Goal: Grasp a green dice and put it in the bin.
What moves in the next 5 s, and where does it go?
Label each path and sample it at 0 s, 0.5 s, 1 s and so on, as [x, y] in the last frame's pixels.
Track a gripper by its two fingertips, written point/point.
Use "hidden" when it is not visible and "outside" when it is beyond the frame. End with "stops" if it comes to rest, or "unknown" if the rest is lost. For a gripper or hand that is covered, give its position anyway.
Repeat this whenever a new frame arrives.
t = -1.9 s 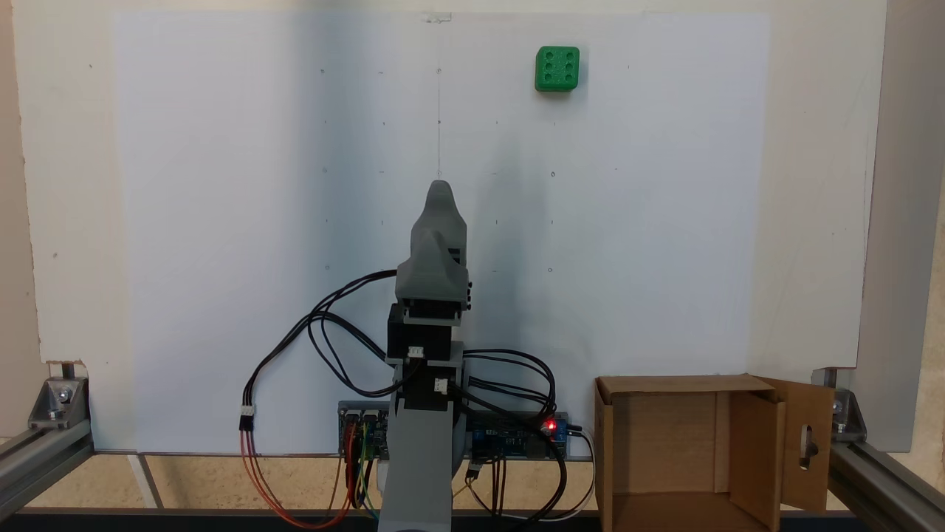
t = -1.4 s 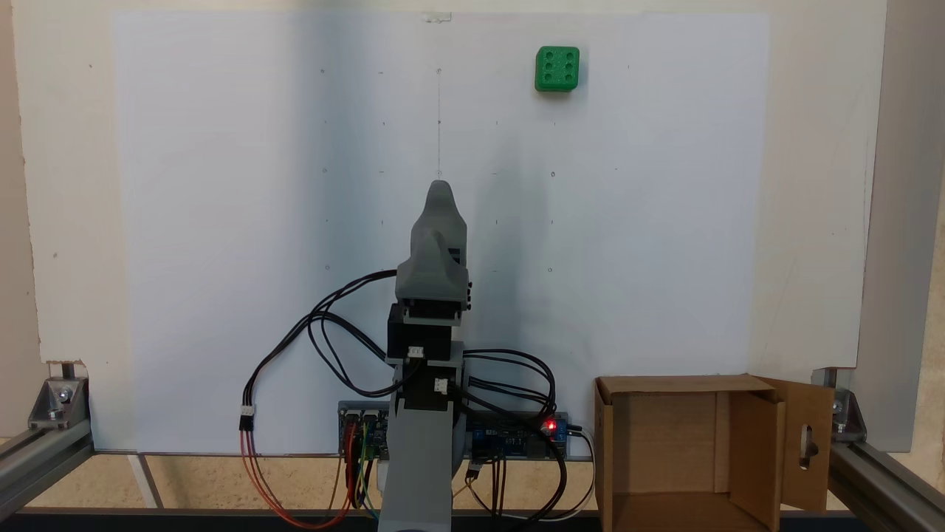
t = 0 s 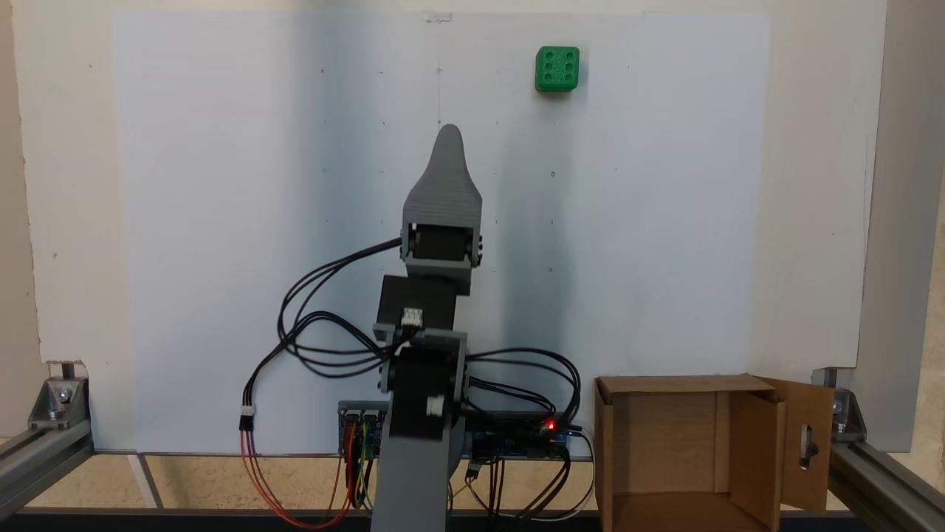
gripper: [434, 115]/[443, 130] [494, 63]/[484, 126] [576, 19]/[550, 89] outside/[566, 56] outside/[575, 26] outside/[587, 37] outside/[580, 36] outside/[575, 28] outside/[576, 24] outside/[580, 21] outside/[583, 24]

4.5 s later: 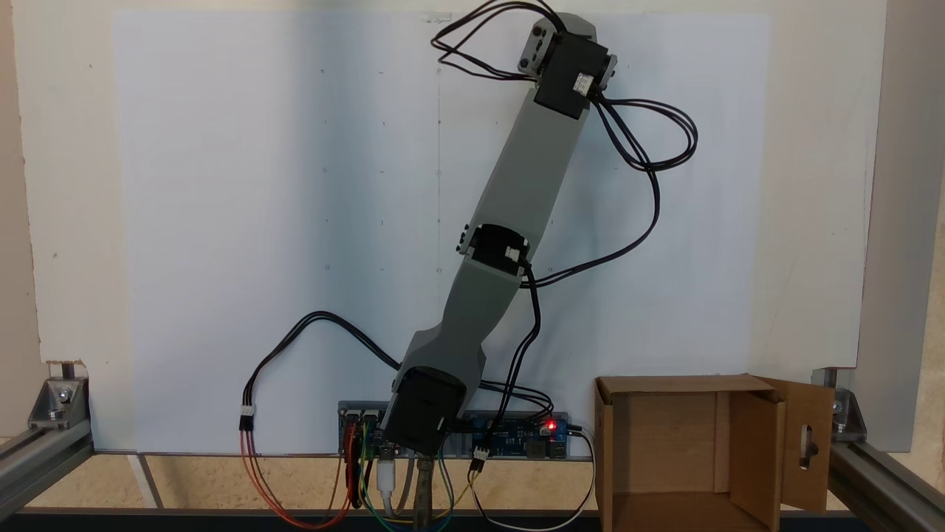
green dice: hidden hidden [555, 74] hidden [620, 269] [677, 410] [692, 447] [703, 420] [695, 416] stops
gripper: outside/[580, 21] outside/[583, 24] outside/[584, 21] [581, 8]/[578, 43] [665, 156]/[649, 186] [791, 421]/[755, 424] [781, 460]/[750, 460] [801, 466]/[745, 465] [877, 475]/[799, 471] [694, 133]/[651, 181] [379, 66]/[397, 122]

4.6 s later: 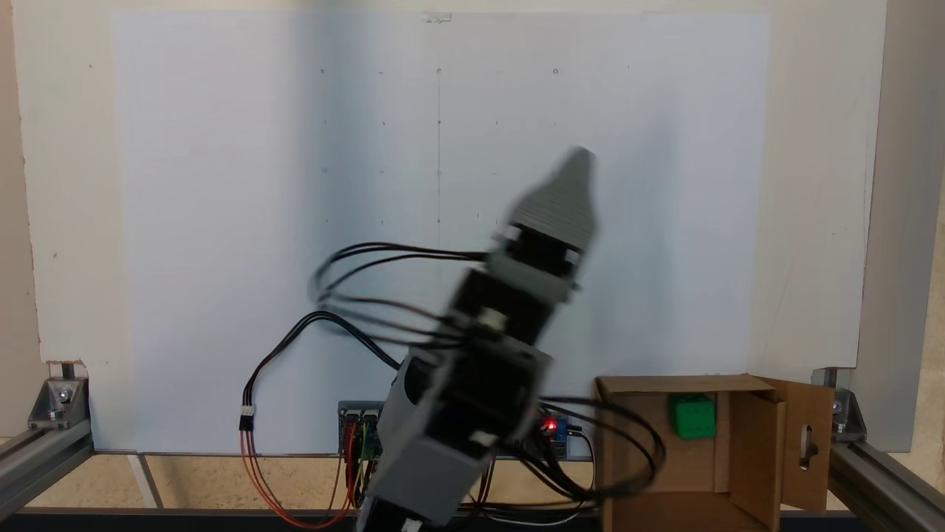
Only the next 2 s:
gripper: [601, 82]/[576, 139] [385, 92]/[402, 140] [418, 127]/[427, 160] [418, 157]/[428, 165] [415, 227]/[426, 198]

